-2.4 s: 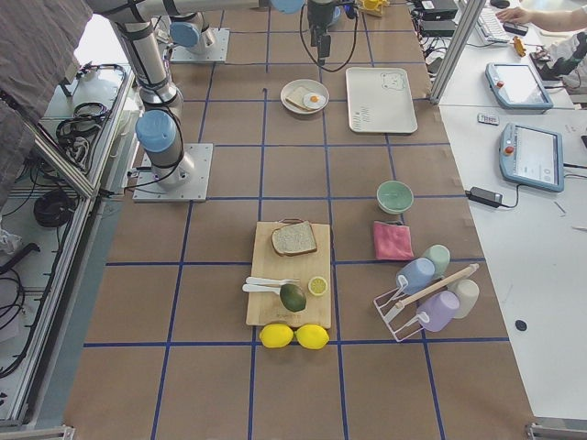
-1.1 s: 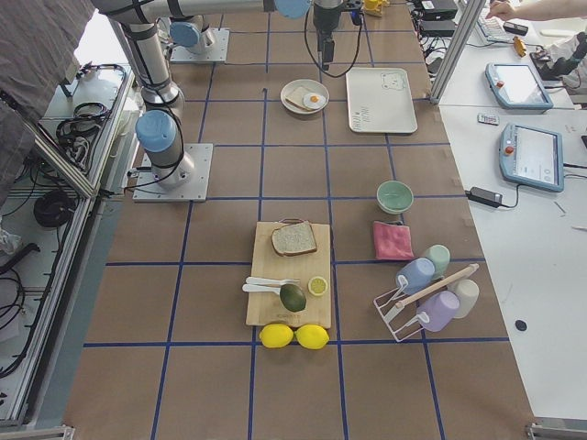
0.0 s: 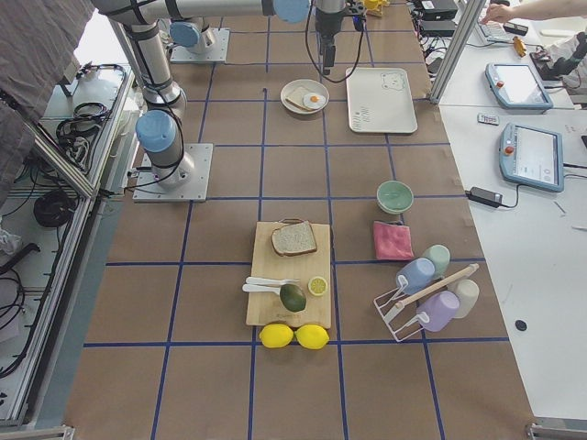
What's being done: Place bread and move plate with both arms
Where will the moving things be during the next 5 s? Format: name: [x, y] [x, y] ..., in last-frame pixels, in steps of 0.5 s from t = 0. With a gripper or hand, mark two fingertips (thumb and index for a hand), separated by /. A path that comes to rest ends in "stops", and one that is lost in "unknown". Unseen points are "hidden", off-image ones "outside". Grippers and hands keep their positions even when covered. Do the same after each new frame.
robot's right gripper: [323, 56]/[326, 74] [327, 64]/[331, 83] [331, 111]/[335, 134] [323, 177]/[325, 202] [311, 218]/[310, 242] [301, 231]/[300, 253] [299, 237]/[298, 258] [298, 241]/[297, 255] [297, 246]/[297, 250] stops

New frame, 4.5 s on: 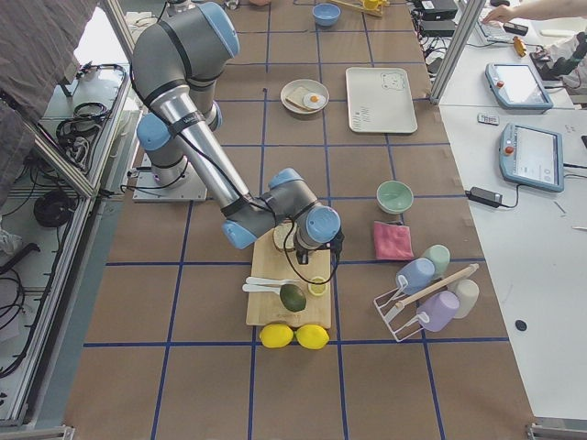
bread slice: [294, 238] [296, 232] [302, 203] [312, 146] [308, 119] [304, 92] [312, 92] stops
person's hand: [491, 20]/[482, 22] [491, 20]/[482, 22] [491, 20]/[482, 22] [492, 20]/[484, 21] [498, 19]/[490, 18] [504, 18]/[497, 15] [505, 17]/[498, 15] [505, 17]/[499, 15] [506, 17]/[499, 15] [507, 18]/[501, 15] [511, 18]/[505, 16]
robot's right gripper: [297, 247]/[297, 249] [299, 245]/[299, 247] [307, 209]/[307, 211] [319, 132]/[319, 134] [318, 82]/[318, 84] [307, 84]/[307, 85] [303, 86]/[303, 86] [304, 87]/[304, 88] [315, 76]/[314, 85] [325, 66]/[326, 78] [324, 55]/[328, 72]

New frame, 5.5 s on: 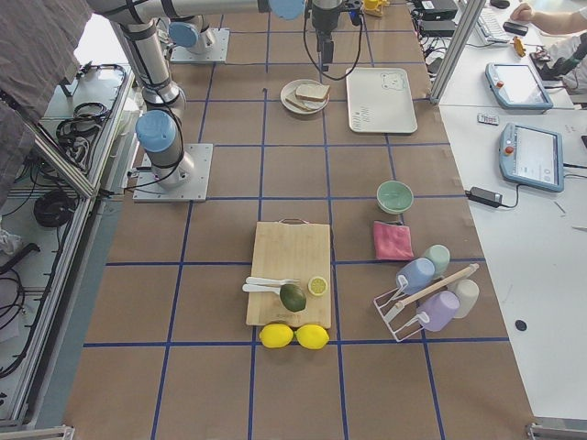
bread slice: [312, 92] [312, 92] [312, 92] [314, 91] [326, 87] [340, 81] [360, 75] [372, 81] [384, 86] stops
round plate with bread and fried egg: [305, 96] [305, 96] [305, 96] [307, 96] [319, 91] [333, 86] [354, 82] [367, 87] [380, 92] stops
robot's left gripper: [294, 34]/[302, 45] [292, 64]/[301, 73] [295, 76]/[302, 83] [298, 82]/[300, 83] [302, 80]/[302, 81] [322, 70]/[322, 70] [343, 66]/[344, 66] [365, 74]/[366, 74] [367, 80]/[368, 80] [362, 60]/[372, 63] [334, 23]/[342, 30]

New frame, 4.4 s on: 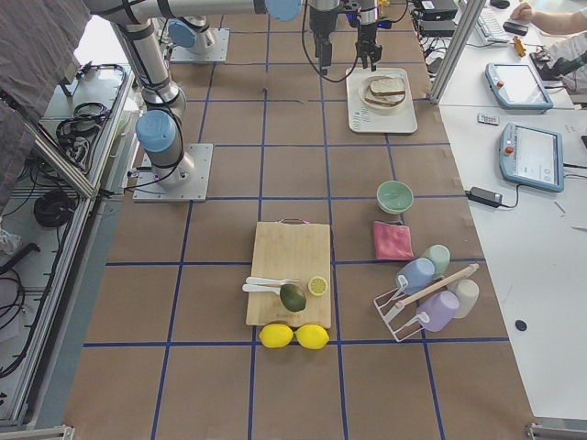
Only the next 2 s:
robot's left gripper: [366, 67]/[373, 69] [341, 30]/[351, 36] outside/[311, 9] outside outside

